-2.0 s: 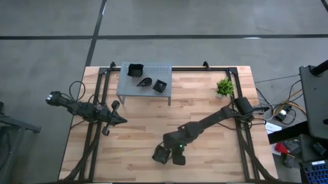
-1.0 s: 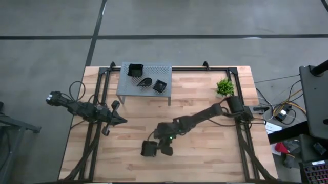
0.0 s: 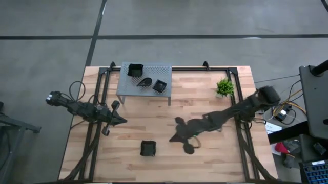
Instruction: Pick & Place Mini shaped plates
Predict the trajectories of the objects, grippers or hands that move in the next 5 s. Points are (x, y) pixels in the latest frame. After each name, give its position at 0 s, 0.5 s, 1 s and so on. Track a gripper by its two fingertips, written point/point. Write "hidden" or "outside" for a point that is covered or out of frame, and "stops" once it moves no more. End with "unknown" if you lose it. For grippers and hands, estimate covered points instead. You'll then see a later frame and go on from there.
black square mini plate: (148, 148) (148, 148) (148, 148) (148, 148) (148, 148) (148, 148) (148, 148) (148, 148) (148, 148) (148, 131) (131, 78)
robot's left gripper: (127, 122)/(127, 122) (127, 121)/(127, 121) (126, 119)/(126, 119) (127, 117)/(127, 117) (135, 119)/(134, 122) (145, 131)/(145, 137) (149, 138)/(149, 144) (149, 138)/(149, 144) (149, 140)/(149, 142) (148, 128)/(148, 128) (124, 72)/(124, 72)
robot's right gripper: (169, 141)/(169, 141) (187, 134)/(187, 134) (203, 124)/(203, 124) (210, 120)/(210, 120) (215, 118)/(215, 118) (209, 119)/(209, 118) stops

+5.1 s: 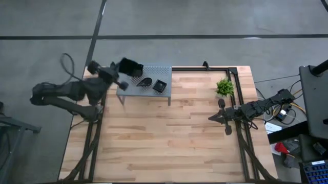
black square mini plate: (128, 67) (125, 62) (133, 70) (135, 68) (135, 63) (136, 65) stops
robot's left gripper: (119, 64)/(119, 64) (115, 59)/(115, 59) (125, 68)/(125, 68) (126, 66)/(126, 66) (126, 61)/(126, 61) (129, 63)/(130, 63) (126, 63)/(129, 64) (130, 82)/(130, 82) (131, 97)/(131, 97) (129, 102)/(130, 102) (128, 102)/(128, 102)

